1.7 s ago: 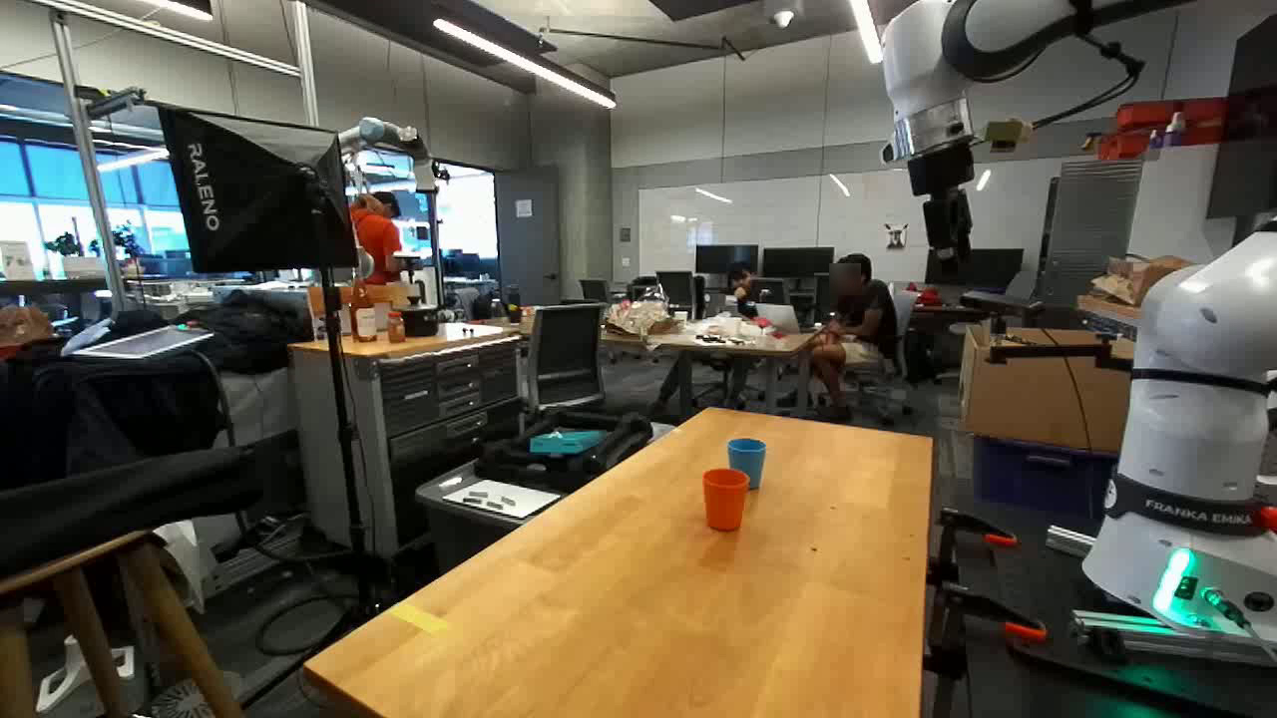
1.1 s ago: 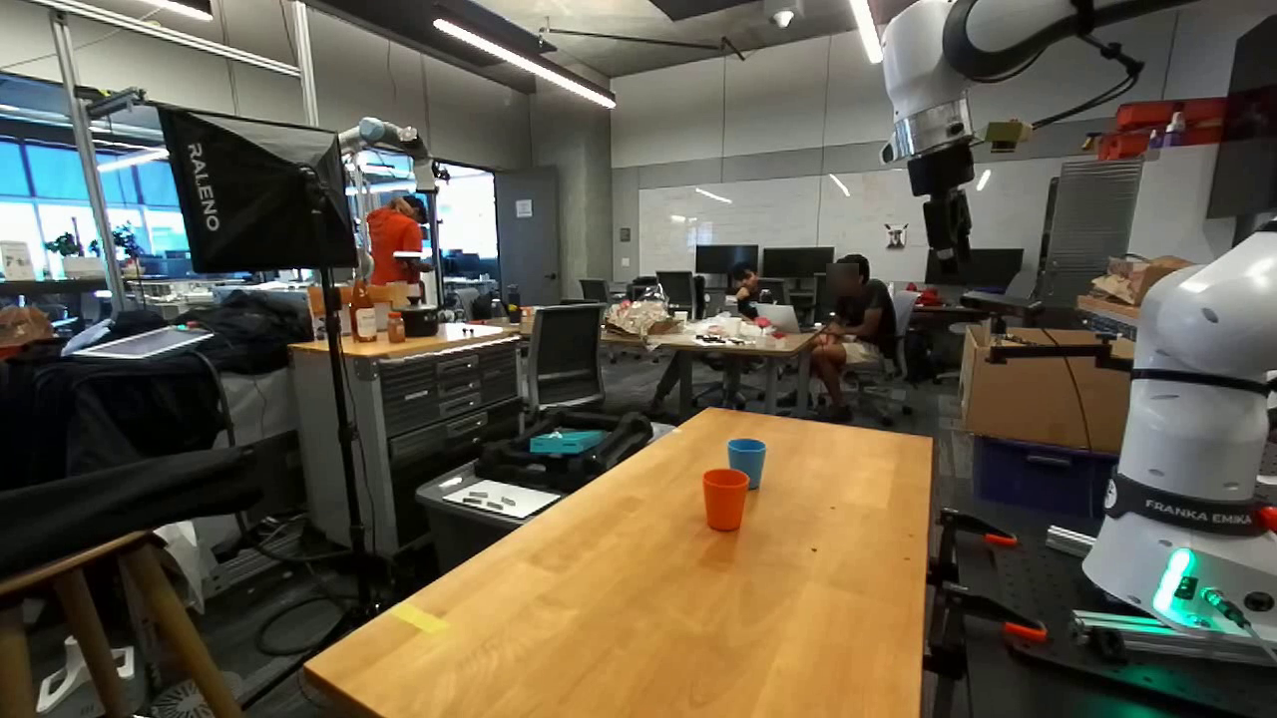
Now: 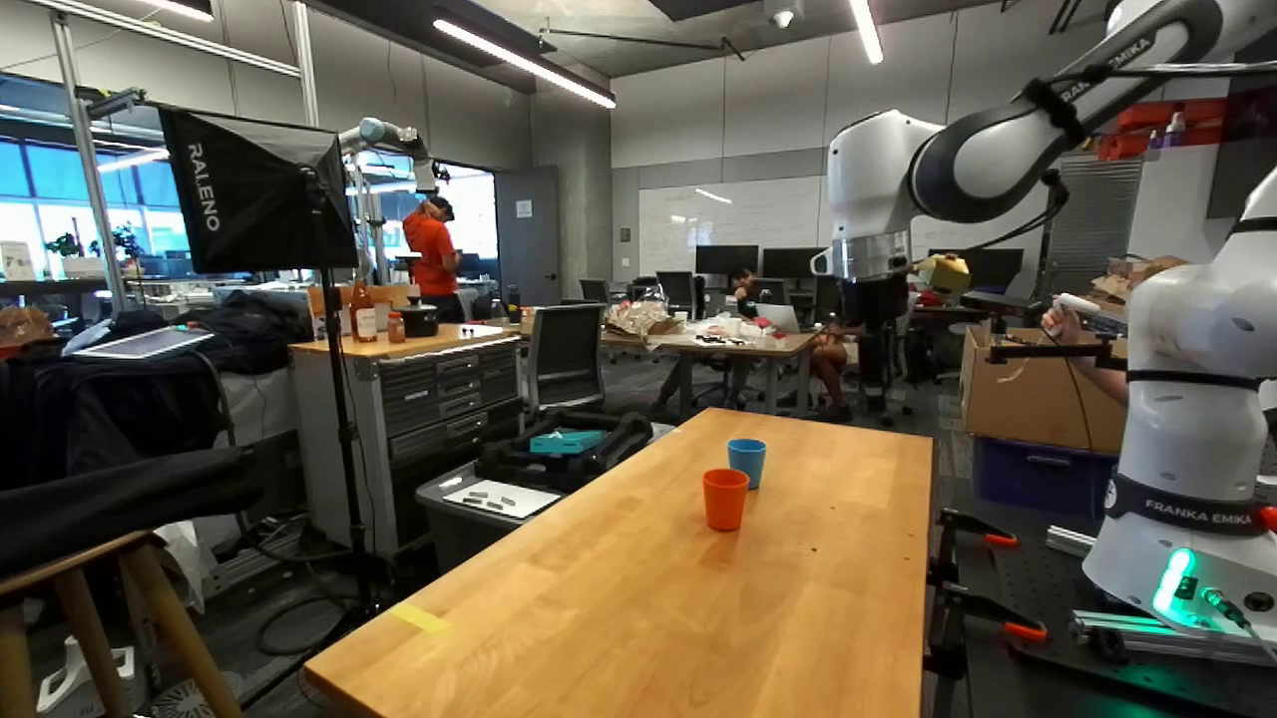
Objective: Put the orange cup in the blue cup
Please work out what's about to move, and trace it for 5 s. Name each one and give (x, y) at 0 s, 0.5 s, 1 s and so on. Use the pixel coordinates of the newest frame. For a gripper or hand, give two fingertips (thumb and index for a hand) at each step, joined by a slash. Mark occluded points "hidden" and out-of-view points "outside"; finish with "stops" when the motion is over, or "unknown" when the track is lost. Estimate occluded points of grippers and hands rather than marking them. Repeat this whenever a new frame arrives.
orange cup: (724, 499) (724, 499) (724, 499) (724, 499) (725, 499) (725, 499) (726, 499) (725, 497) (719, 480) (716, 437) (723, 410)
operator's hand: (1057, 309)/(1044, 321) (1033, 313)/(1019, 323) (1011, 318)/(997, 326) (1010, 326)/(995, 334) (1010, 332)/(994, 340) (1010, 333)/(994, 342) (1010, 335)/(994, 345) (1021, 327)/(1004, 337) (1043, 313)/(1025, 323) (1059, 312)/(1043, 320) (1070, 312)/(1054, 322)
gripper: (882, 387)/(877, 410) (826, 437)/(814, 463) (760, 453)/(740, 481) (742, 449)/(717, 476) (734, 466)/(708, 492) (730, 484)/(703, 510) (721, 501)/(709, 512) (717, 509)/(715, 511) (704, 491)/(703, 492) (704, 444)/(703, 445) (709, 414)/(707, 415)

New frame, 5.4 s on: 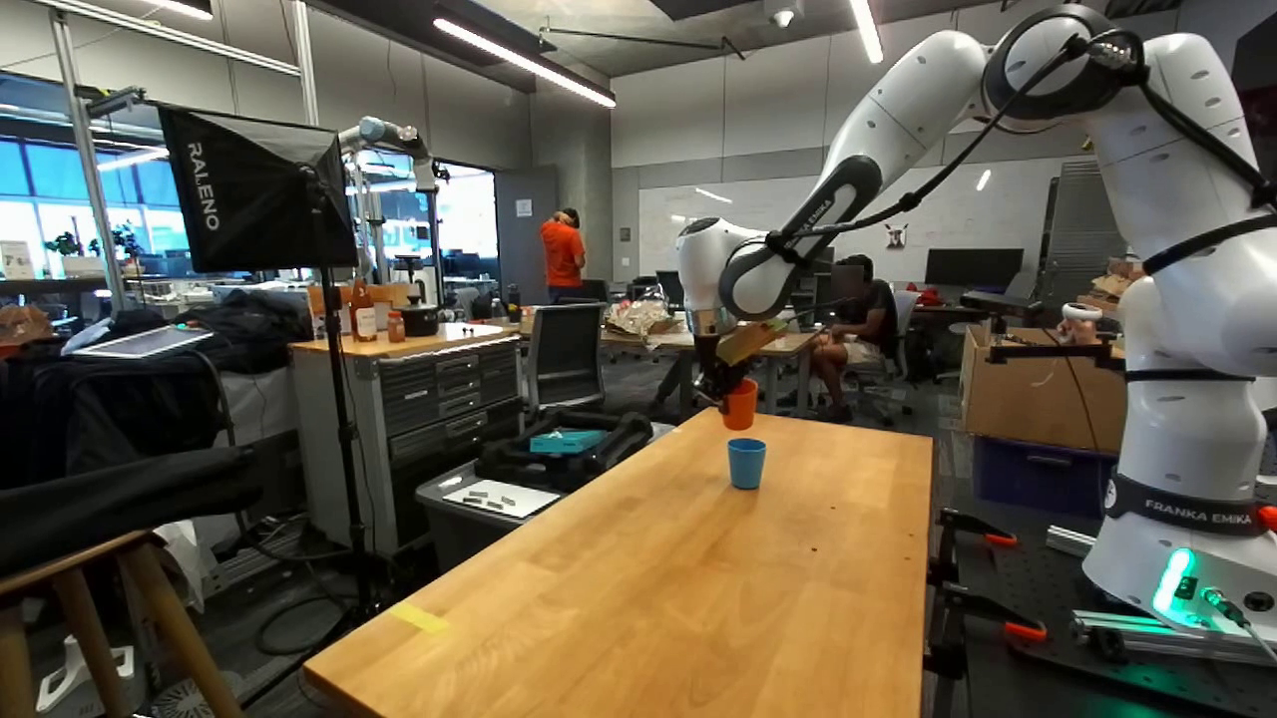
orange cup: (738, 403) (748, 408) (755, 413) (758, 417) (752, 426) (750, 438) (748, 455) stops
operator's hand: (1078, 319)/(1062, 329) (1075, 324)/(1059, 333) (1069, 329)/(1053, 336) (1059, 333)/(1043, 339) (1047, 331)/(1031, 339) (1046, 328)/(1030, 336) (1055, 314)/(1040, 323) (1060, 298)/(1045, 309) (1063, 289)/(1046, 301) (1066, 284)/(1048, 295) (1075, 291)/(1058, 301)
gripper: (726, 410)/(725, 411) (738, 413)/(736, 414) (745, 420)/(743, 422) (746, 425)/(745, 426) (741, 433)/(740, 435) (742, 438)/(738, 441) (746, 429)/(723, 446) (742, 422)/(710, 443) (744, 417)/(719, 438) (738, 407)/(719, 427) (728, 397)/(708, 415)

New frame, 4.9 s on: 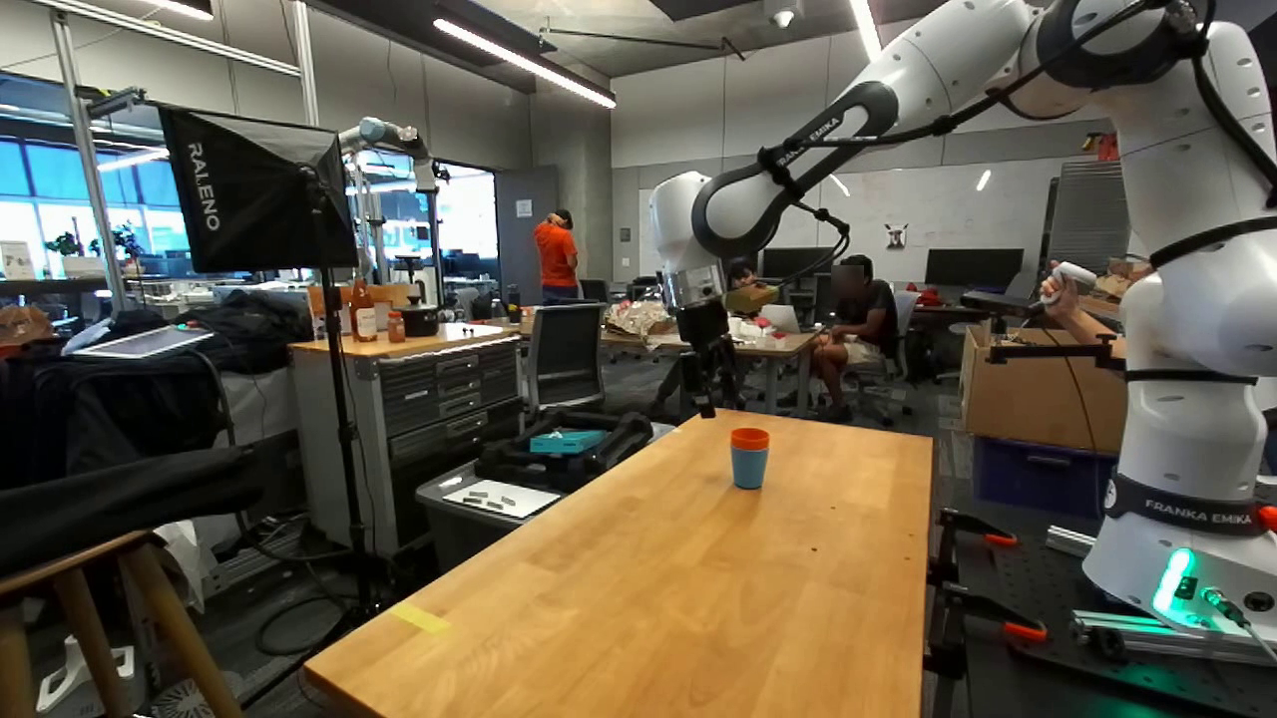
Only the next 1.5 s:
operator's hand: (1066, 281)/(1048, 291) (1093, 311)/(1079, 321) outside outside

